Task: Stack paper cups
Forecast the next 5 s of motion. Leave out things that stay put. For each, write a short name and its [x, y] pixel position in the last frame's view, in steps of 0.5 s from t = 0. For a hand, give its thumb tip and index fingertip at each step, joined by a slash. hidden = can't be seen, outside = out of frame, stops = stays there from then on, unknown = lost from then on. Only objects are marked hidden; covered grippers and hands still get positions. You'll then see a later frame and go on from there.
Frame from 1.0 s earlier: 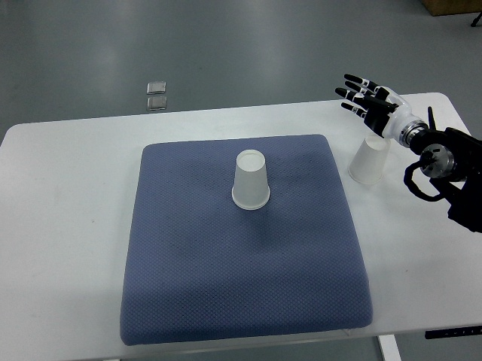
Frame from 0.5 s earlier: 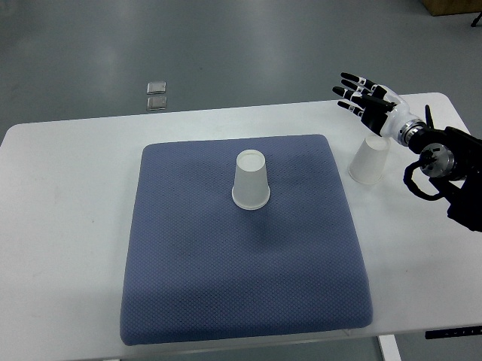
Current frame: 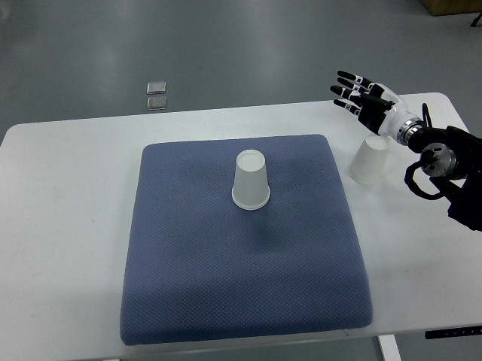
white paper cup: [368, 160] [368, 160] [368, 160] [368, 160] [368, 160] [368, 160] [368, 160] [368, 160] [368, 160] [368, 157] [369, 121]
robot hand: [350, 98]/[338, 73] [352, 91]/[339, 65] [354, 83]/[344, 57] [341, 116]/[334, 89] [346, 138]/[336, 110] [357, 151]/[343, 123] [368, 159]/[351, 133] [380, 161]/[363, 135] [379, 159]/[363, 135] [376, 155]/[362, 134] [376, 119]/[365, 97]

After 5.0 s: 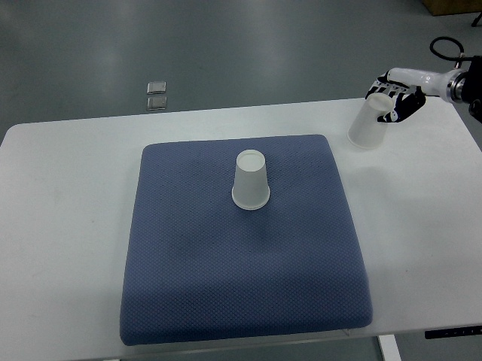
white paper cup: [370, 122] [316, 74] [259, 118] [258, 133] [254, 139] [252, 141] [251, 142] [252, 162] [252, 178] stops
robot hand: [377, 120]/[366, 98] [330, 69]/[312, 44] [271, 111]/[246, 91] [269, 126]/[243, 108] [265, 131]/[239, 114] [263, 134]/[236, 116] [262, 136]/[236, 117] [279, 146]/[246, 123] [285, 117]/[257, 88] [337, 79]/[340, 50] [340, 92]/[352, 76]

